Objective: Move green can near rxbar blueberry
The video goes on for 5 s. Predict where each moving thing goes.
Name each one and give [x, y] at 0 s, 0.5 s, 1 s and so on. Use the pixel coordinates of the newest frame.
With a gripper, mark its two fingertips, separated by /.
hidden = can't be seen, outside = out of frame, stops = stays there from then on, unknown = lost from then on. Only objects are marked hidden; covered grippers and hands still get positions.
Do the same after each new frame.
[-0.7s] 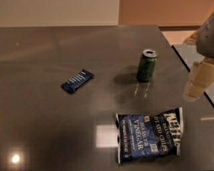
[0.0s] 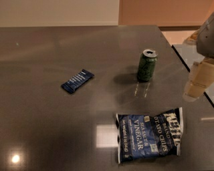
green soda can: [147, 65] [147, 65] [147, 65] [147, 65] [147, 65] [147, 65] [145, 65] [142, 65] [139, 64] [126, 65] [116, 67]
robot gripper: [188, 99]/[185, 42] [184, 93]/[183, 39] [173, 84]/[174, 37] [160, 77]/[165, 37] [152, 74]/[158, 39] [149, 74]/[156, 41] [145, 72]/[151, 44] [141, 69]/[146, 48] [137, 66]/[141, 51] [124, 67]/[127, 51] [114, 69]/[117, 53]

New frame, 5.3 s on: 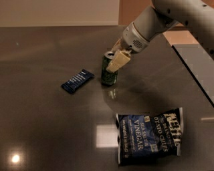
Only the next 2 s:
green soda can: [110, 68] [103, 70] [99, 71] [97, 71] [96, 70]
robot gripper: [108, 70]/[111, 54] [102, 71]/[104, 55] [97, 73]/[99, 55] [96, 73]/[97, 56] [95, 73]/[95, 55]

